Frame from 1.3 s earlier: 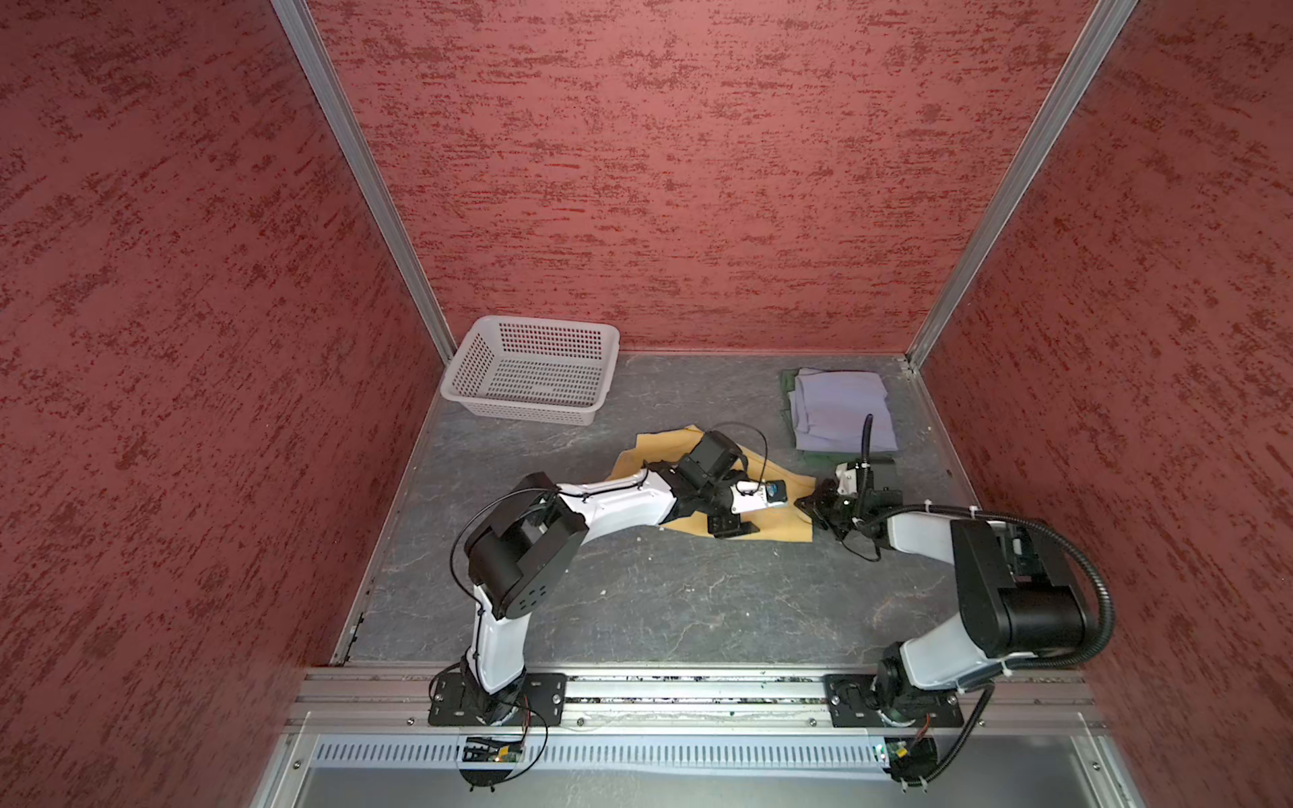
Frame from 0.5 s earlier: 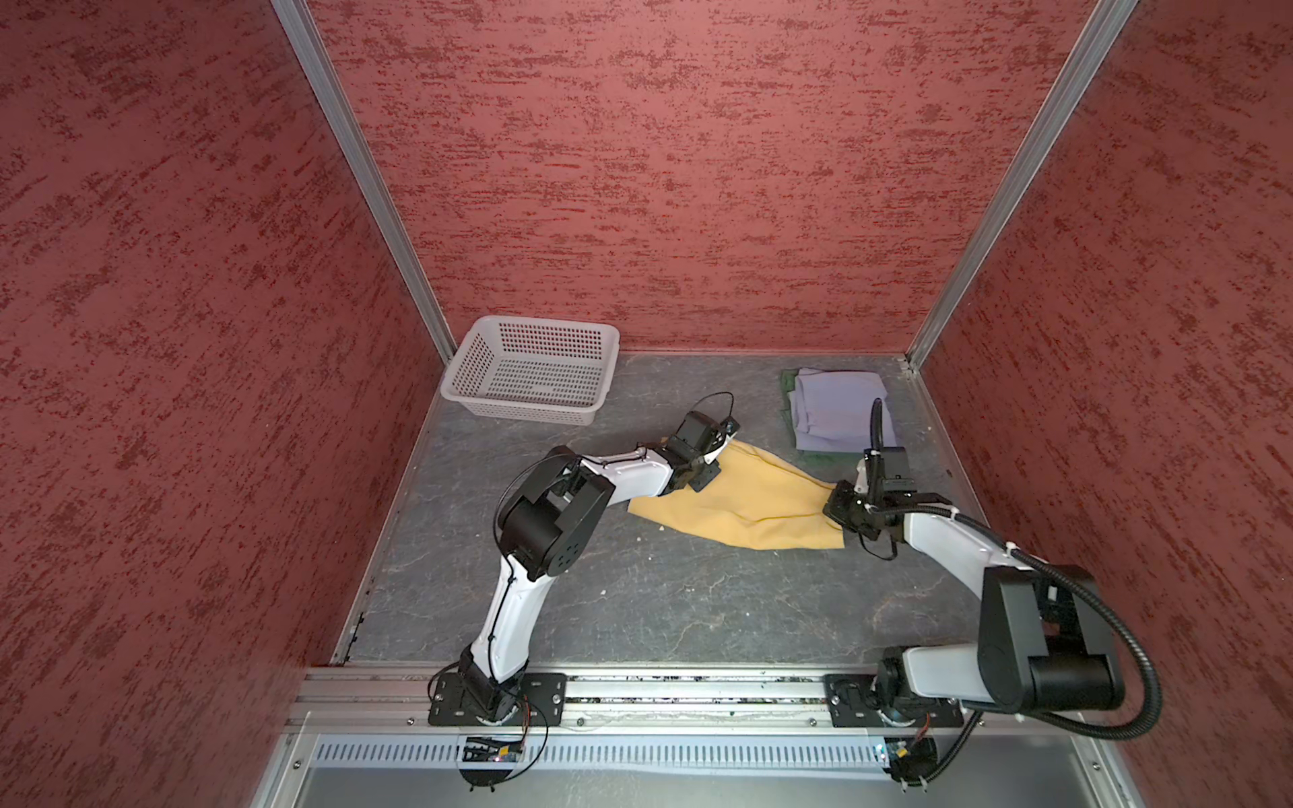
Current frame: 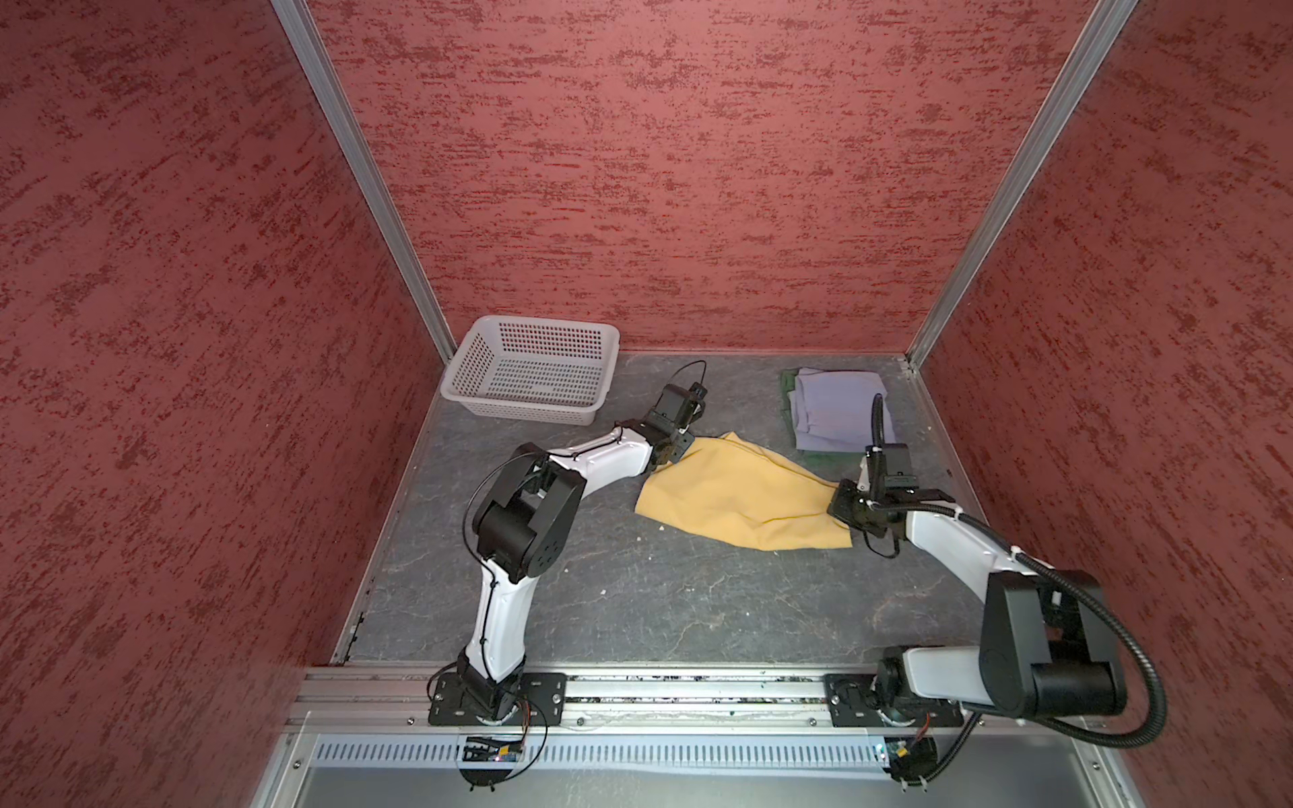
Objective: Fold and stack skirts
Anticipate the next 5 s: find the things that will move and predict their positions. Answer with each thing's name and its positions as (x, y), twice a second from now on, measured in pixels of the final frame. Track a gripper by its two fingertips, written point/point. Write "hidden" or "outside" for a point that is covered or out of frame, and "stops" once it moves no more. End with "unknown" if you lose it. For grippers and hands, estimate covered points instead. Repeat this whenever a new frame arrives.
yellow skirt: (741, 495) (745, 492) (748, 490) (752, 487) (748, 481) (734, 480) (722, 479) (718, 481) stops
robot's left gripper: (660, 420)/(678, 435) (743, 479)/(756, 490) (760, 521)/(768, 527) (743, 501)/(752, 507) (697, 505)/(705, 509) (703, 497)/(711, 501) (694, 493)/(704, 497) (664, 485)/(674, 487) (659, 495)/(669, 497) (662, 493)/(672, 495) (658, 483)/(668, 485)
robot's right gripper: (838, 507)/(839, 507) (842, 489)/(843, 489) (834, 467)/(835, 468) (810, 443)/(811, 444) (807, 433)/(808, 434) (746, 440)/(746, 440) (721, 432)/(722, 433) (719, 436)/(720, 437) (707, 448)/(708, 448) (676, 472)/(686, 474) (686, 450)/(702, 454)

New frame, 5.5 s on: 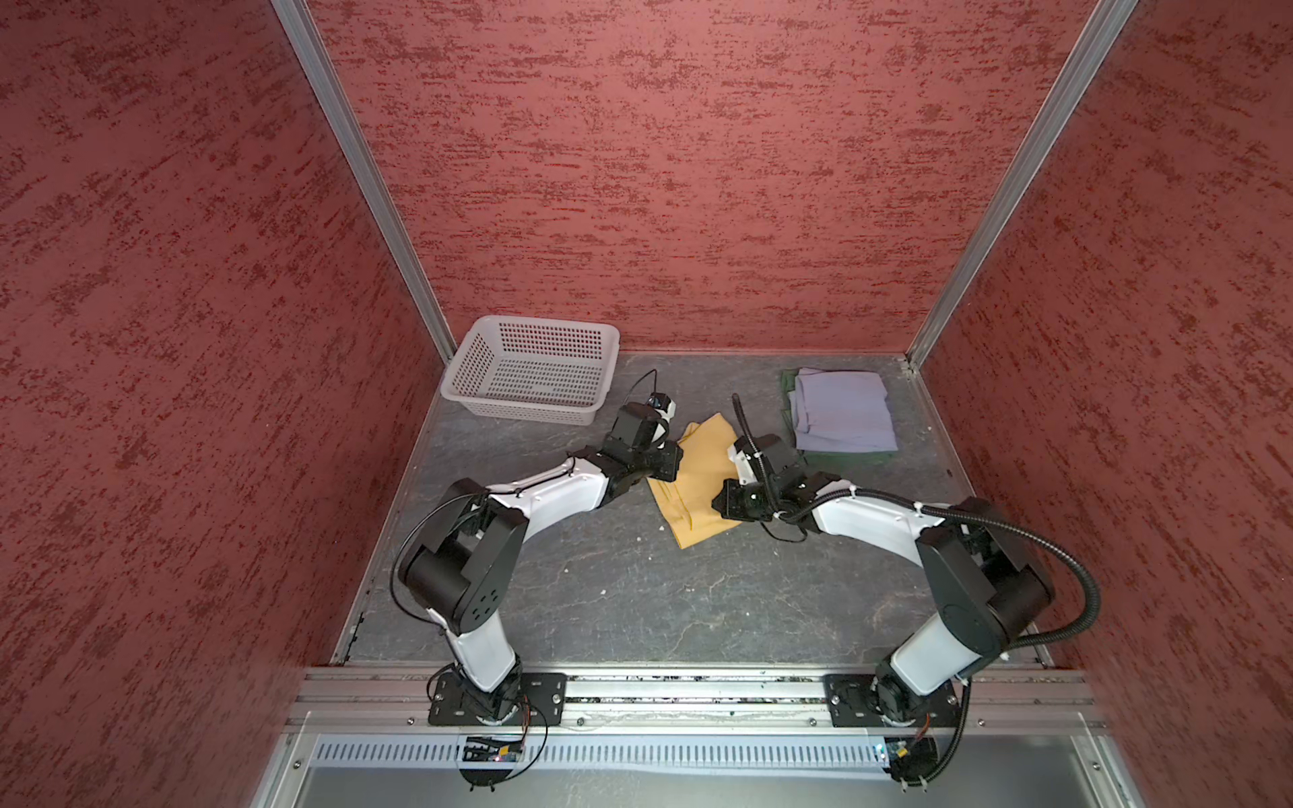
yellow skirt: (707, 481) (709, 483) (712, 483) (711, 482) (706, 483) (694, 486) (691, 487) (688, 488) (688, 490) (689, 491) (733, 436)
robot's left gripper: (671, 452)/(682, 454) (678, 477)/(688, 479) (685, 472)/(696, 475) (708, 492)/(720, 497) (698, 513)/(709, 517) (679, 519)/(690, 522) (678, 521)/(688, 524) (679, 521)/(689, 524) (678, 521)/(688, 524) (675, 520)/(686, 524) (645, 503)/(657, 505)
robot's right gripper: (712, 504)/(716, 504) (721, 525)/(722, 525) (721, 464)/(742, 463) (745, 448)/(774, 452) (743, 453)/(772, 459) (737, 464)/(762, 468) (726, 471)/(746, 476) (701, 474)/(718, 477) (697, 479)/(703, 480) (703, 479)/(704, 479) (747, 415)/(749, 415)

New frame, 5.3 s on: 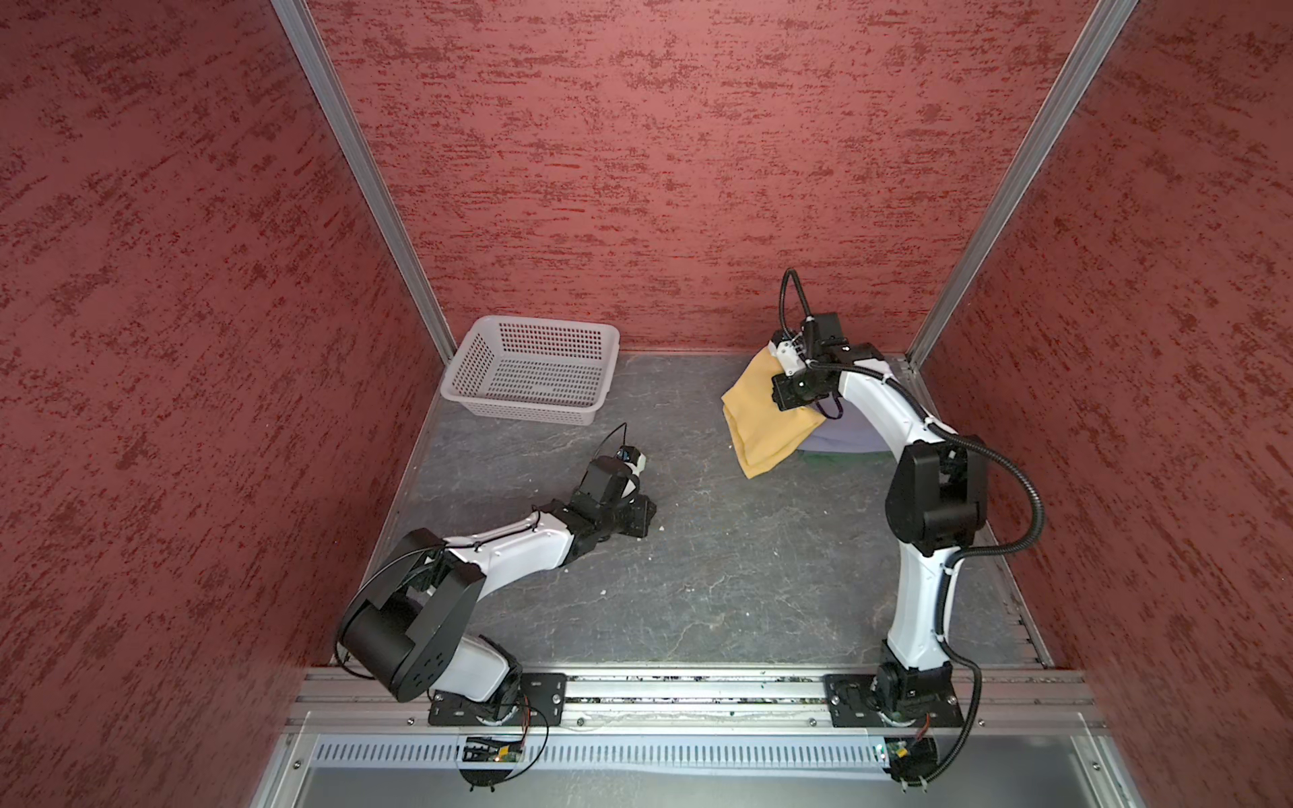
yellow skirt: (768, 414) (798, 394) (816, 396) (833, 399) (840, 403) stops
robot's left gripper: (644, 508)/(656, 510) (643, 514)/(654, 516) (646, 516)/(657, 519) (648, 522)/(659, 524) (650, 520)/(661, 522) (652, 521)/(663, 523) (651, 507)/(673, 512) (632, 488)/(672, 498) (625, 486)/(668, 497) (620, 488)/(663, 498) (608, 487)/(652, 496)
robot's right gripper: (778, 397)/(780, 396) (806, 375)/(808, 375) (829, 362)/(831, 362) (859, 373)/(861, 373) (858, 401)/(870, 400) (860, 385)/(900, 387) (843, 371)/(875, 381) (839, 401)/(865, 414) (843, 384)/(867, 396) (865, 382)/(887, 396) (866, 386)/(890, 401)

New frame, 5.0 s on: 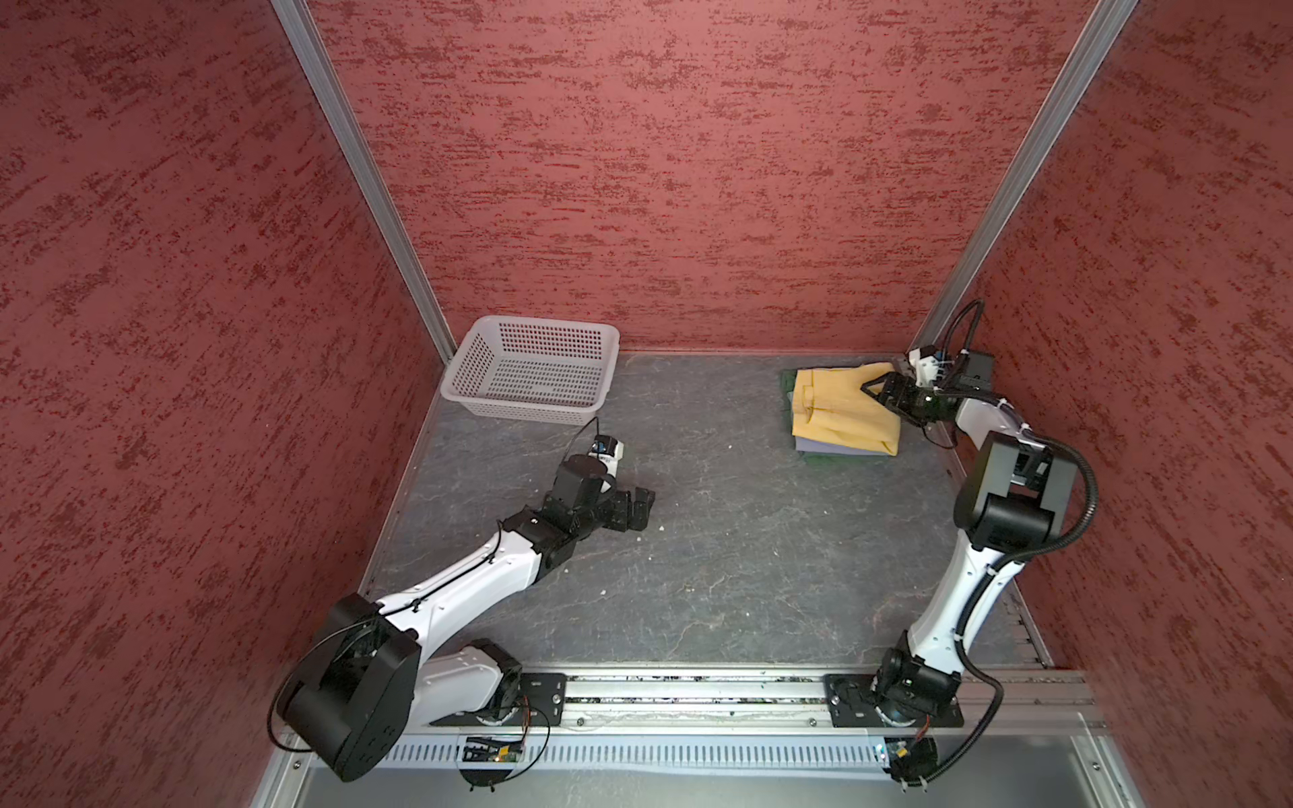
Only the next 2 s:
robot's left gripper: (608, 487)/(652, 496) (553, 480)/(601, 479) (518, 461)/(569, 460) (519, 456)/(568, 459) (500, 447)/(549, 444)
robot's right gripper: (866, 386)/(890, 401) (856, 394)/(898, 402) (834, 460)/(879, 467) (837, 463)/(883, 468) (842, 453)/(889, 459)

